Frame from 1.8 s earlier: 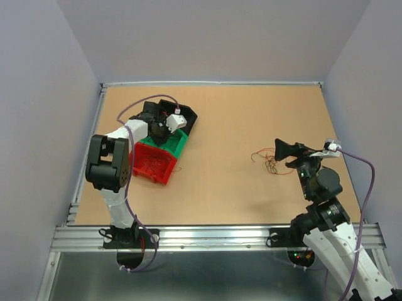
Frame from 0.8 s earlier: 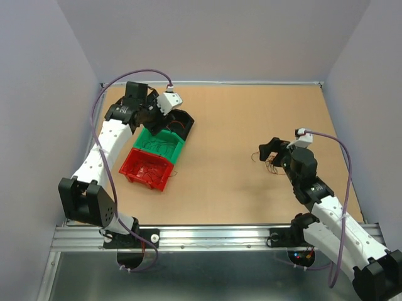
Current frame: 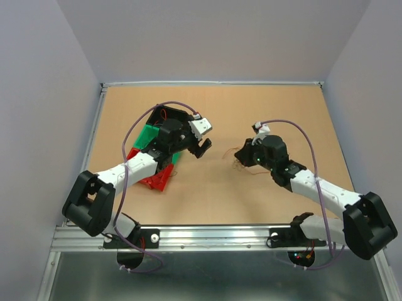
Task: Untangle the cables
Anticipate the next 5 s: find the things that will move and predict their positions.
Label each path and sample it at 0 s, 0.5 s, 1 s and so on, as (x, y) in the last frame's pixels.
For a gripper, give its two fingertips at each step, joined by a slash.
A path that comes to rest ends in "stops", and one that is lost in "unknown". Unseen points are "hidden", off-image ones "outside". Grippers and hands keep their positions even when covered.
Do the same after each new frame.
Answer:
orange cable: (242, 160) (205, 174) (204, 172) (205, 170) (204, 156) (201, 140) (204, 131) (213, 122) (218, 100) (222, 99) (211, 81)
thin dark brown cable: (239, 164) (199, 184) (199, 184) (199, 184) (199, 184) (199, 183) (199, 182) (206, 164) (210, 119) (205, 148) (234, 165)
robot's left gripper: (201, 129)/(212, 145) (206, 132)/(214, 151) (179, 117)/(193, 131) (173, 112)/(189, 125) (183, 119)/(196, 136) (194, 125)/(202, 145) (200, 135)/(206, 148) (209, 103)/(209, 103) (218, 53)/(218, 53) (234, 60)/(234, 60) (185, 16)/(185, 16)
robot's right gripper: (235, 154)/(236, 154) (220, 159)/(233, 152) (216, 170)/(229, 163) (221, 157)/(221, 157) (217, 117)/(217, 117) (208, 111)/(208, 111) (208, 102)/(208, 102) (244, 130)/(244, 130) (221, 152)/(239, 144) (201, 128)/(211, 121) (237, 166)/(237, 166)

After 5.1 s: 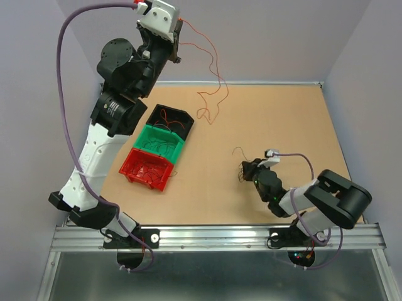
orange cable: (209, 77) (180, 78) (184, 91) (177, 105) (174, 116) (173, 119) (173, 120) (171, 119) (169, 122) stops
robot's left gripper: (180, 19)/(180, 19) (175, 41)/(175, 41) (169, 40)/(169, 40) (153, 65)/(153, 65) (156, 88)/(156, 88) (155, 107)/(155, 107) (153, 100)/(153, 100) (149, 109)/(149, 109) (145, 121)/(145, 121) (160, 113)/(160, 113) (174, 127)/(174, 129)
robot's right gripper: (243, 161)/(243, 161) (249, 153)/(263, 156) (245, 156)/(261, 159) (244, 156)/(259, 157) (240, 160)/(255, 160) (239, 161)/(255, 160) (239, 162)/(254, 161) (239, 162)/(254, 161) stops

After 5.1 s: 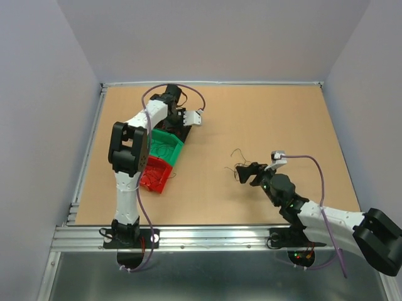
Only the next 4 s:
orange cable: (171, 124) (171, 125) (171, 124) (170, 122) (165, 118) (168, 115) (170, 113) stops
thin dark brown cable: (237, 167) (230, 156) (205, 158) (157, 166) (148, 169) (164, 164) (177, 160) stops
red bin: (145, 172) (145, 172) (145, 172) (145, 172) (145, 168) (160, 164) (174, 161) stops
green bin: (158, 145) (158, 145) (158, 145) (157, 145) (157, 141) (165, 137) (173, 133) stops
black bin: (170, 124) (170, 124) (170, 123) (170, 123) (166, 119) (169, 114) (172, 110) stops
robot's left gripper: (174, 125)/(174, 128) (169, 83)/(175, 99) (135, 101)/(158, 113) (91, 112)/(119, 111) (85, 114)/(112, 110) (92, 112)/(118, 110) (100, 111)/(125, 112) (118, 125)/(141, 129) (128, 139)/(149, 145)
robot's right gripper: (237, 166)/(252, 165) (231, 164)/(251, 165) (225, 163)/(225, 163) (150, 153)/(150, 153) (149, 167)/(149, 167) (169, 158)/(174, 155) (161, 148)/(178, 136) (228, 149)/(250, 144) (263, 159)/(282, 161)

